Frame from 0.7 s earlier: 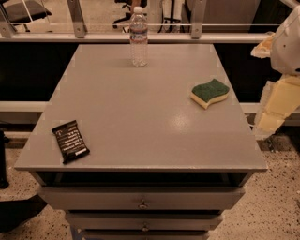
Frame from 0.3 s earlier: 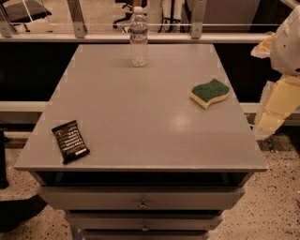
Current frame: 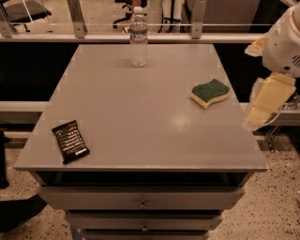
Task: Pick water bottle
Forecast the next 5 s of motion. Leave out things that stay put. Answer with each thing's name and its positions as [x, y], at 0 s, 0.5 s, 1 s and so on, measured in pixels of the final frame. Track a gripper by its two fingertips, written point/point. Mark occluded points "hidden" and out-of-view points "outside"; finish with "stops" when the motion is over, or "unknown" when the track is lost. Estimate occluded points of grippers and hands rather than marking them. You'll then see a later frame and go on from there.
clear plastic water bottle: [139, 37] [139, 37] [139, 37] [139, 37] [139, 37] [139, 37] [139, 37] [139, 37] [136, 37] [137, 37] [146, 34]
robot gripper: [248, 127]/[247, 51] [212, 106]/[222, 42] [189, 92]/[205, 36] [177, 86]/[196, 34] [169, 83]/[192, 35] [157, 74]/[184, 32] [138, 61]/[170, 26] [123, 50]/[155, 21] [119, 44]/[144, 24] [124, 40]/[139, 29] [134, 37]/[145, 28]

